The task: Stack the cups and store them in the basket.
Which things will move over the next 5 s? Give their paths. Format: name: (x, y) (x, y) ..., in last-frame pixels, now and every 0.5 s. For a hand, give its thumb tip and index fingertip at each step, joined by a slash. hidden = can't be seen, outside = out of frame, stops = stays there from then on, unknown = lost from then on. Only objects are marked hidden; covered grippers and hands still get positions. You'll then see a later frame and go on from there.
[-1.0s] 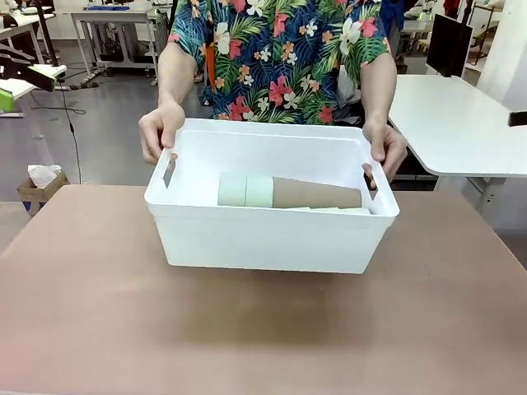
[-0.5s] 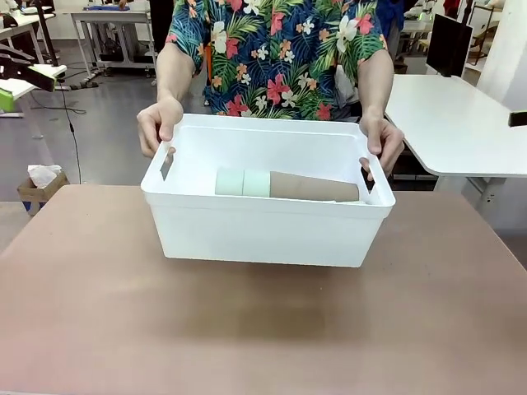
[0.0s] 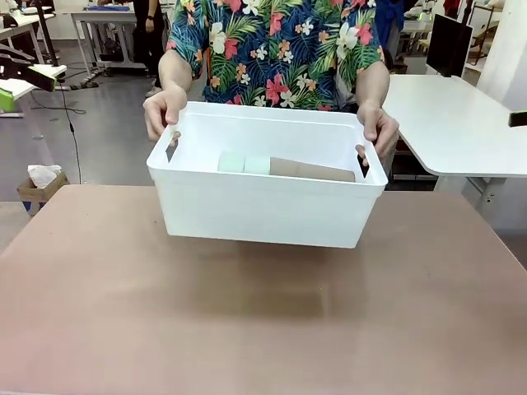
white plastic basket: (266, 174) (263, 154) (268, 135) (286, 130) (307, 125) (340, 117) (376, 98) (399, 81) (412, 76) (426, 77) (441, 84)
stack of green and brown cups: (285, 174) (278, 154) (278, 133) (288, 125) (302, 118) (334, 112) (375, 94) hidden hidden hidden hidden
hand on the left: (171, 123)/(177, 136) (184, 105)/(187, 118) (199, 95)/(203, 107) (216, 96)/(218, 109) (238, 97)/(240, 112) (287, 96)/(290, 111) (347, 83)/(350, 96) (389, 75)/(388, 83) (413, 72)/(410, 78) (434, 73)/(432, 79) (454, 80)/(453, 86)
hand on the right: (370, 139)/(359, 149) (353, 124)/(344, 134) (343, 108)/(335, 118) (350, 100)/(343, 109) (359, 91)/(353, 101) (377, 79)/(371, 89) (395, 61)/(391, 72) (406, 47)/(401, 57) (406, 43)/(401, 53) (409, 46)/(404, 55) (422, 54)/(417, 63)

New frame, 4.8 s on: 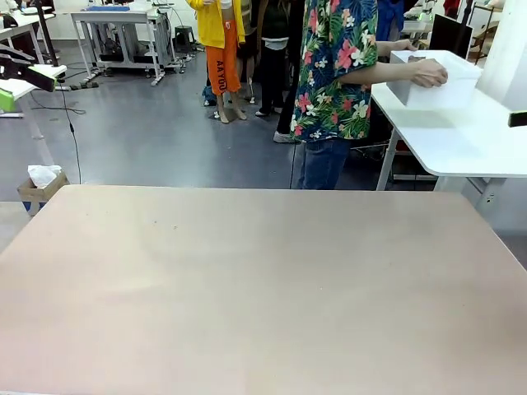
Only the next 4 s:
white plastic basket: (434, 80) (450, 91) (458, 100) stops
hand on the left: (446, 75)/(445, 81) (466, 87)/(465, 94) (474, 96)/(473, 104) (475, 95)/(476, 106) (419, 119)/(415, 127) (350, 150)/(346, 156) (343, 146)/(338, 156) stops
hand on the right: (415, 49)/(411, 58) (431, 62)/(427, 70) (438, 70)/(432, 78) (437, 69)/(431, 76) outside outside outside outside outside

